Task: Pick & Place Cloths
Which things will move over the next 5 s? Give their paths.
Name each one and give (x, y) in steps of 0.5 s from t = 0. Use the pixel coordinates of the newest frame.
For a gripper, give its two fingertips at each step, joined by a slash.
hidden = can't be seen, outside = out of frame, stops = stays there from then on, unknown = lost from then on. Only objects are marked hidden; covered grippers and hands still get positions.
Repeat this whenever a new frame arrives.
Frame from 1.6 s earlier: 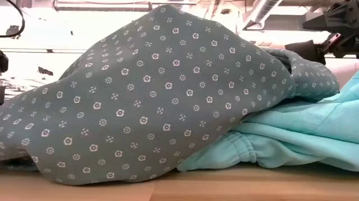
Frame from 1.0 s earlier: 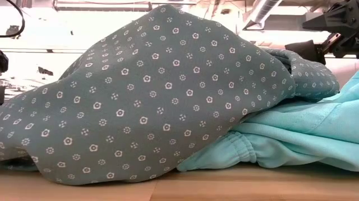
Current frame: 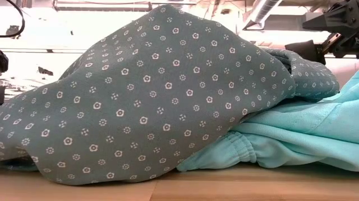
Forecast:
robot's left gripper: outside outside outside outside outside (42, 16)/outside (71, 39)/(67, 9) (73, 40)/(70, 11) (75, 39)/(73, 11) outside outside
robot's right gripper: (301, 26)/(284, 47) (301, 26)/(284, 47) (301, 26)/(284, 47) (301, 26)/(284, 47) (301, 26)/(284, 47) (301, 26)/(284, 47) (299, 13)/(285, 44) (301, 1)/(286, 33) (293, 3)/(282, 33) (292, 6)/(282, 35) outside/(284, 25)

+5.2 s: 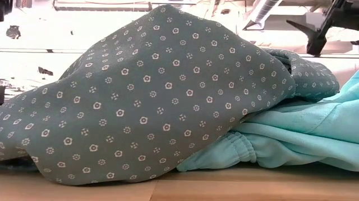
robot's left gripper: outside outside outside outside outside (183, 47)/(190, 38) (174, 87)/(183, 88) (166, 94)/(167, 94) (176, 23)/(176, 23) outside outside
robot's right gripper: outside/(286, 18) outside/(284, 22) outside/(278, 20) outside outside outside outside outside outside outside outside/(246, 1)

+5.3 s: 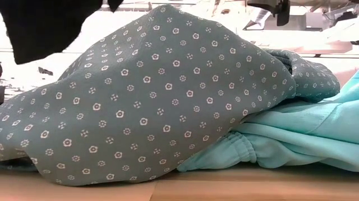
black cloth: (47, 21) (138, 22) (120, 30) (110, 42) (100, 54) (90, 66) (81, 84) hidden hidden hidden hidden
robot's left gripper: outside outside outside outside (107, 22)/(107, 22) (110, 40)/(110, 40) (124, 80)/(124, 80) (142, 78)/(142, 77) (130, 59)/(135, 55) (136, 38)/(136, 28) (181, 48)/(177, 32)
robot's right gripper: outside/(246, 2) outside/(246, 3) outside/(247, 2) outside/(247, 1) outside/(247, 4) outside/(247, 8) outside/(246, 8) outside/(246, 8) outside/(246, 8) outside/(247, 12) outside/(247, 12)

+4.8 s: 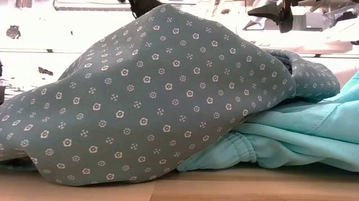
gray-green floral garment: (163, 100) (163, 100) (153, 97) (132, 85) (94, 71) (66, 65) (95, 52) (90, 45) (84, 43) (98, 45) (104, 46)
robot's left gripper: (170, 15)/outside (200, 59)/(195, 41) (191, 107)/(194, 103) (189, 15)/(189, 15) outside outside outside outside outside outside outside
robot's right gripper: outside/(247, 12) outside/(247, 15) outside/(248, 18) outside/(248, 18) outside/(248, 17) outside/(247, 19) outside/(247, 20) outside/(248, 22) (244, 3)/(248, 25) (220, 12)/(229, 28) outside/(174, 2)

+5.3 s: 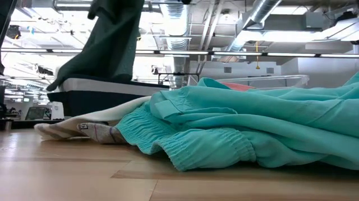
gray-green floral garment: (105, 46) (103, 44) (102, 41) (130, 48) (143, 54) (130, 57) (120, 69) (120, 66) (119, 71) (119, 74) (116, 75)
robot's left gripper: outside outside outside outside (119, 35)/(119, 35) (100, 71)/(100, 71) (97, 73)/(99, 73) (98, 45)/(107, 41) (95, 52)/(104, 49) (87, 71)/(98, 69) (70, 61)/(80, 58)
robot's right gripper: outside outside (118, 5)/(119, 6) (154, 8)/(154, 8) (151, 4)/(151, 4) (133, 12)/(133, 12) (124, 74)/(125, 74) (130, 59)/(138, 63) (148, 39)/(158, 45) (168, 48)/(177, 55) (177, 13)/(185, 25)

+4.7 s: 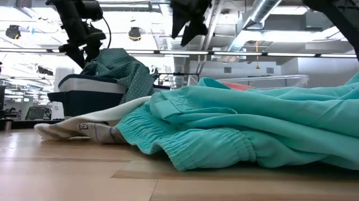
gray-green floral garment: (119, 75) (113, 75) (112, 75) (111, 75) (111, 75) (111, 75) (111, 79) (104, 82) (101, 88) (105, 86) (108, 84)
robot's left gripper: (86, 70)/(97, 68) (65, 51)/(76, 46) (112, 6)/(112, 3) (148, 33)/(148, 32) (151, 54)/(148, 52) (139, 76)/(137, 81) (134, 73)/(134, 73) (111, 52)/(111, 52) (98, 113)/(98, 113) (119, 81)/(124, 79) (88, 55)/(94, 55)
robot's right gripper: (173, 36)/(182, 44) (182, 2)/(189, 16) outside/(197, 6) outside/(214, 8) outside outside outside outside stops

